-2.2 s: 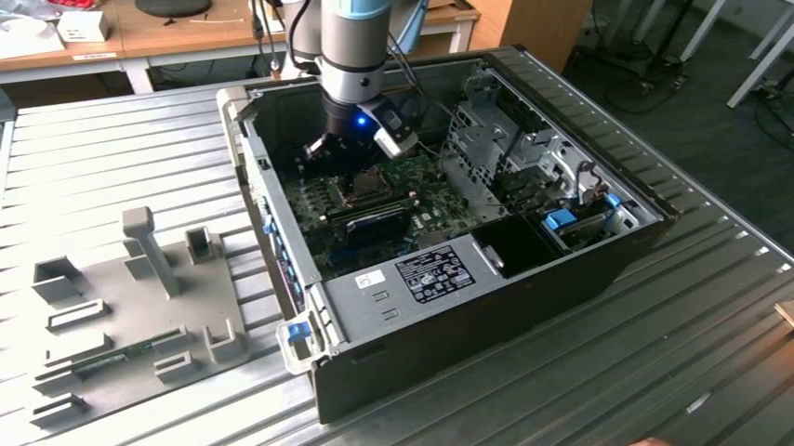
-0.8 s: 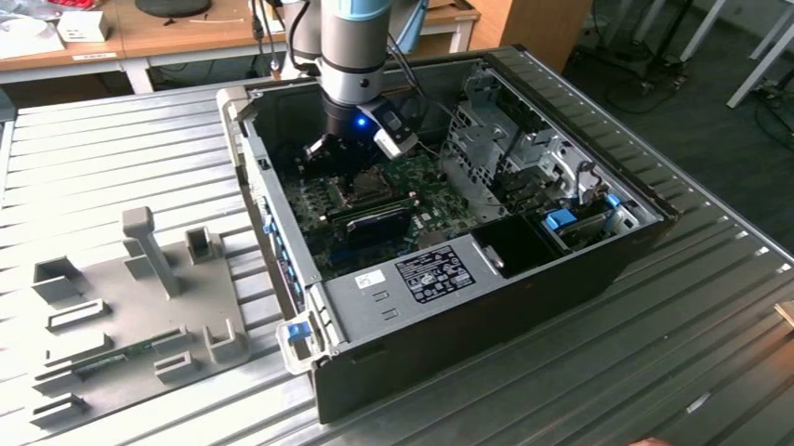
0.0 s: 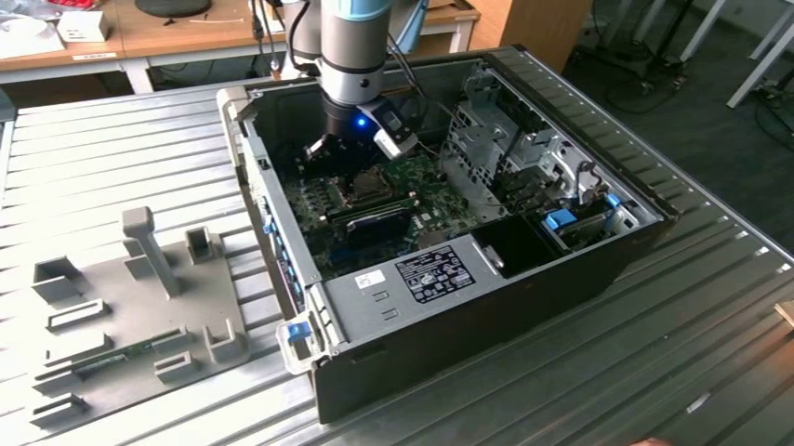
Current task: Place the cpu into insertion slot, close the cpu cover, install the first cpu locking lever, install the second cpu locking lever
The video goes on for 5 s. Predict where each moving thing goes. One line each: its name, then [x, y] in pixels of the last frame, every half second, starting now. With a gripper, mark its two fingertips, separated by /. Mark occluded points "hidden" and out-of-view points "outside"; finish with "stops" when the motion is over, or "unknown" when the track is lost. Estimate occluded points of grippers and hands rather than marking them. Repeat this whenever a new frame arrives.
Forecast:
gripper: [348, 188]/[348, 188] [348, 188]/[348, 188] [348, 186]/[348, 186] [348, 184]/[348, 184] [348, 180]/[348, 180] [348, 176]/[348, 177] [348, 175]/[348, 175] [349, 174]/[348, 175] [351, 174]/[350, 174] [354, 173]/[354, 173] [358, 172]/[358, 172]

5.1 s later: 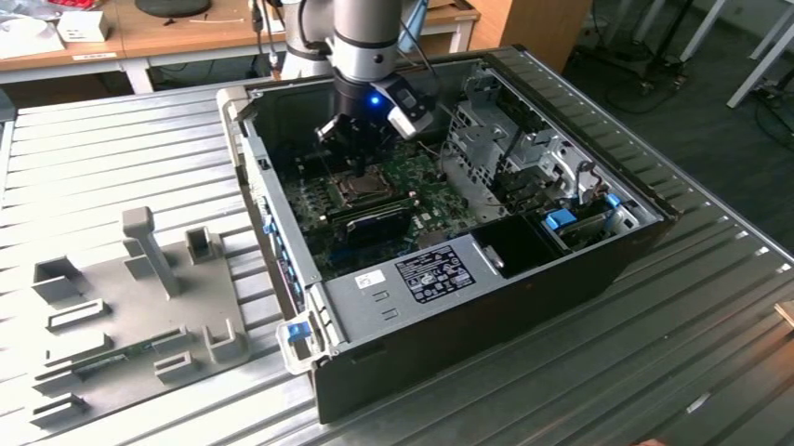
gripper: [359, 172]/[359, 172] [365, 170]/[365, 170] [375, 167]/[375, 167] [375, 167]/[375, 167] [375, 166]/[375, 166] [375, 165]/[375, 166] [374, 166]/[374, 166] [367, 168]/[366, 168] [358, 170]/[358, 170] [352, 172]/[351, 172] [347, 173]/[346, 173]

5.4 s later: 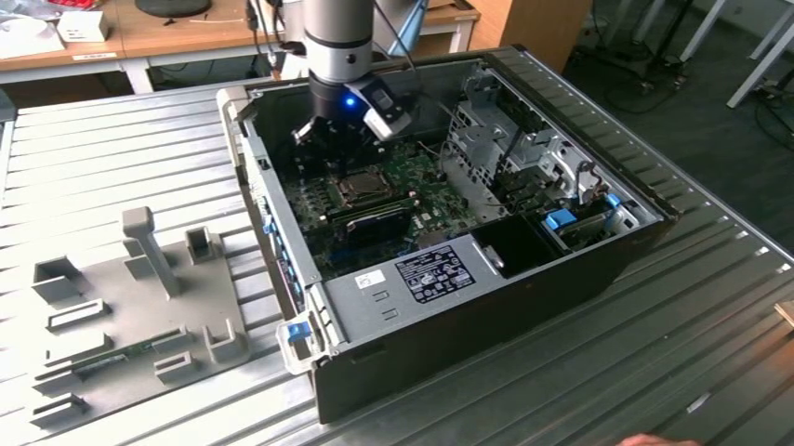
gripper: [342, 174]/[342, 175] [336, 176]/[335, 176] [329, 178]/[329, 178] [327, 179]/[327, 179] [327, 177]/[327, 177] [327, 173]/[326, 173] [326, 168]/[326, 168] [325, 167]/[325, 167] [322, 168]/[321, 168] stops

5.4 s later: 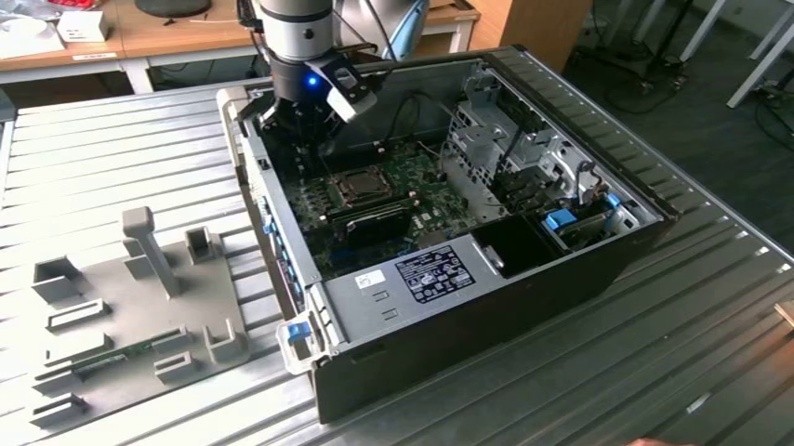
second metal CPU locking lever: [324, 162] [324, 162] [324, 162] [324, 162] [324, 162] [324, 162] [325, 161] [328, 159] [331, 158] [340, 159] [346, 159]
gripper: [315, 162]/[315, 162] [312, 158]/[312, 158] [311, 156]/[311, 156] [310, 155]/[310, 155] [311, 154]/[310, 154] [314, 154]/[313, 154] [318, 153]/[318, 153] [323, 152]/[322, 152] [327, 151]/[327, 151] stops

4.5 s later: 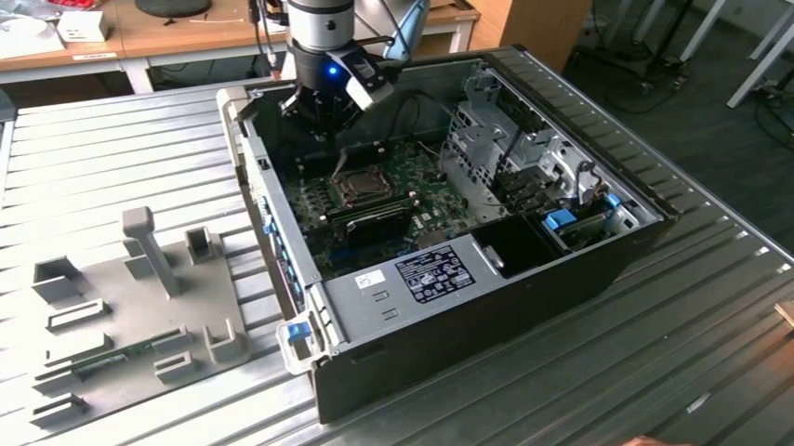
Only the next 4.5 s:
gripper: [331, 150]/[331, 150] [331, 150]/[331, 150] [334, 150]/[334, 150] [341, 149]/[341, 149] [344, 149]/[343, 149] stops

